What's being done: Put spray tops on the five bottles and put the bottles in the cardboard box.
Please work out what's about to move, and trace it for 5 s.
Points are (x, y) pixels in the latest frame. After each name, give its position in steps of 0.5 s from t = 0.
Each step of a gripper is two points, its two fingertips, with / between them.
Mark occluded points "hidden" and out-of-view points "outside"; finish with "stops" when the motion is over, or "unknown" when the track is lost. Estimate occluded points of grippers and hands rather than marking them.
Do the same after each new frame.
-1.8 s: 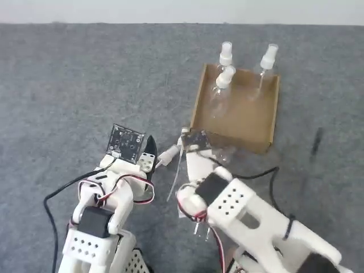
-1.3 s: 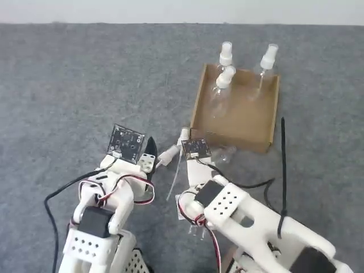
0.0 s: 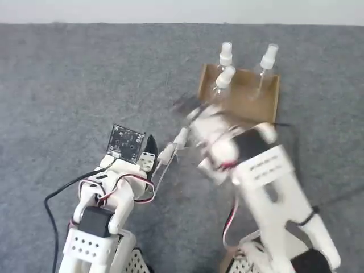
clear plastic bottle: (208, 159) (314, 145) (323, 156) (323, 158) (324, 158) (325, 158) hidden hidden hidden hidden (185, 151)
white spray top with tube: (156, 169) (156, 169) (156, 169) (151, 165) hidden hidden hidden hidden hidden (109, 114) (93, 105)
left gripper: (147, 134)/(151, 134) (147, 134)/(152, 135) (152, 141)/(166, 149) (156, 147)/(167, 152) (150, 144)/(158, 148) (142, 141)/(151, 144) (143, 145)/(151, 147) (143, 145)/(151, 147) (127, 126)/(137, 127) (111, 108)/(122, 107) (83, 86)/(100, 83)
right gripper: (200, 164)/(218, 155) (306, 154)/(324, 148) (316, 166)/(334, 161) (316, 168)/(333, 163) (316, 168)/(334, 162) (316, 165)/(333, 159) (308, 154)/(325, 147) (307, 159)/(322, 152) (285, 153)/(302, 147) (263, 147)/(281, 141) (202, 150)/(220, 139)

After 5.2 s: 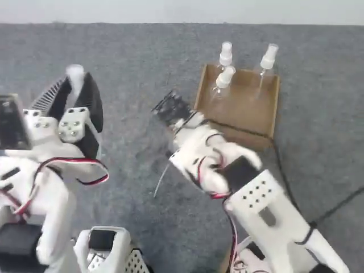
clear plastic bottle: (185, 151) (166, 168) (162, 166) (160, 165) (156, 161) (155, 159) stops
white spray top with tube: (83, 100) (83, 89) (113, 97) (128, 108) (134, 117) (145, 124) (150, 139) (152, 140) (153, 138) stops
left gripper: (68, 77)/(88, 72) (60, 63)/(81, 56) (94, 71)/(112, 65) (114, 83)/(130, 79) (122, 95)/(137, 93) (136, 103)/(150, 104) (126, 104)/(147, 107) (127, 108)/(143, 109) (134, 112)/(140, 113) (134, 114)/(139, 114) (132, 115)/(138, 116)
right gripper: (168, 154)/(185, 139) (140, 169)/(158, 152) (140, 168)/(158, 150) (141, 170)/(158, 150) (139, 164)/(158, 143) (140, 163)/(158, 140) (140, 158)/(160, 138) stops

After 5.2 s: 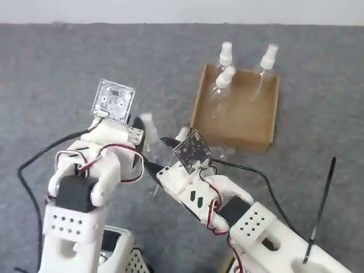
clear plastic bottle: (156, 158) (180, 129) (168, 124) (179, 118) (228, 108) (257, 102) (255, 100) (252, 100) stops
white spray top with tube: (152, 137) (179, 105) (165, 100) (178, 96) (231, 91) (262, 87) (261, 86) (258, 86) stops
left gripper: (131, 115)/(138, 117) (129, 122)/(134, 122) (138, 130)/(159, 139) (144, 134)/(174, 148) (144, 134)/(175, 147) (144, 134)/(169, 143) (145, 134)/(152, 136) (145, 134)/(148, 134) stops
right gripper: (142, 158)/(160, 138) (166, 121)/(192, 109) (151, 120)/(177, 105) (163, 113)/(189, 100) (214, 99)/(239, 94) (245, 90)/(269, 90) stops

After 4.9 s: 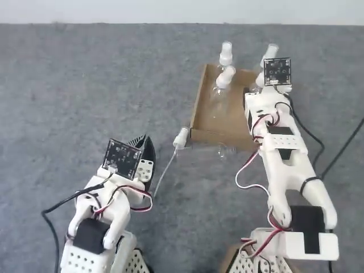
clear plastic bottle: (253, 102) (254, 101) (260, 106) stops
white spray top with tube: (258, 88) (259, 88) (267, 90) hidden hidden (267, 90) stops
left gripper: (145, 135)/(148, 135) (145, 135)/(148, 135) (145, 135)/(148, 135) (135, 130)/(139, 130) stops
right gripper: (245, 88)/(267, 89) (246, 88)/(268, 89) (251, 88)/(279, 90) (252, 87)/(281, 90) (251, 77)/(283, 80) (203, 123)/(230, 118) (193, 151)/(215, 134) (190, 164)/(206, 143) (191, 166)/(203, 146) (208, 167)/(219, 149) (236, 167)/(247, 151)

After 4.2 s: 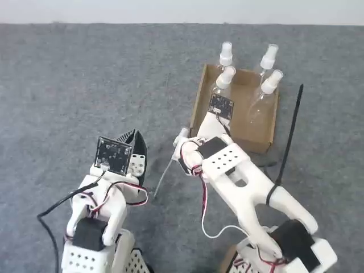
white spray top with tube: (173, 158) (173, 158) (173, 158) (173, 158) (173, 158) (173, 157) (172, 156) (170, 155) (158, 149) (143, 165) (140, 173)
left gripper: (135, 129)/(138, 130) (135, 129)/(138, 130) (135, 129)/(138, 130) (134, 129)/(138, 130) (136, 130)/(141, 131) (149, 132)/(162, 137) (163, 133)/(174, 138) (176, 134)/(185, 139) (167, 128)/(177, 132) (155, 141)/(165, 145) (153, 152)/(162, 155)
right gripper: (192, 167)/(201, 147) (219, 167)/(230, 150) (247, 167)/(259, 152) (277, 169)/(291, 156) (314, 178)/(328, 167) (327, 182)/(343, 175) (327, 184)/(342, 176) (327, 187)/(342, 176) (327, 187)/(342, 176) (326, 185)/(340, 175) (312, 176)/(328, 167)

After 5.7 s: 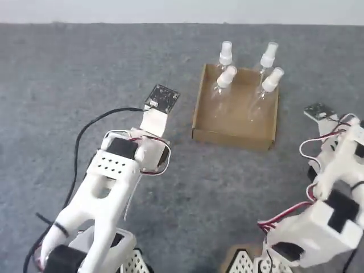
clear plastic bottle: hidden hidden hidden hidden hidden (209, 160) (189, 169) (174, 176) (173, 177) (171, 168) (167, 162)
white spray top with tube: (140, 175) (142, 175) (142, 175) (143, 175) (143, 175) (125, 129) (101, 106) (103, 108) (126, 116) (133, 118) (150, 126)
left gripper: (152, 155)/(162, 159) (153, 156)/(162, 159) (153, 156)/(162, 159) (153, 155)/(163, 158) (153, 155)/(163, 158) (120, 108)/(136, 108) (83, 80)/(102, 76) (83, 78)/(101, 74) (110, 86)/(125, 83) (117, 89)/(132, 87) (139, 101)/(153, 101)
right gripper: (310, 176)/(325, 167) (313, 178)/(328, 169) (322, 172)/(338, 167) (322, 165)/(340, 165) (299, 151)/(318, 146) (224, 162)/(241, 149) (171, 176)/(185, 156) (154, 183)/(167, 157) (152, 185)/(167, 155) (151, 169)/(168, 148) (150, 165)/(168, 144)

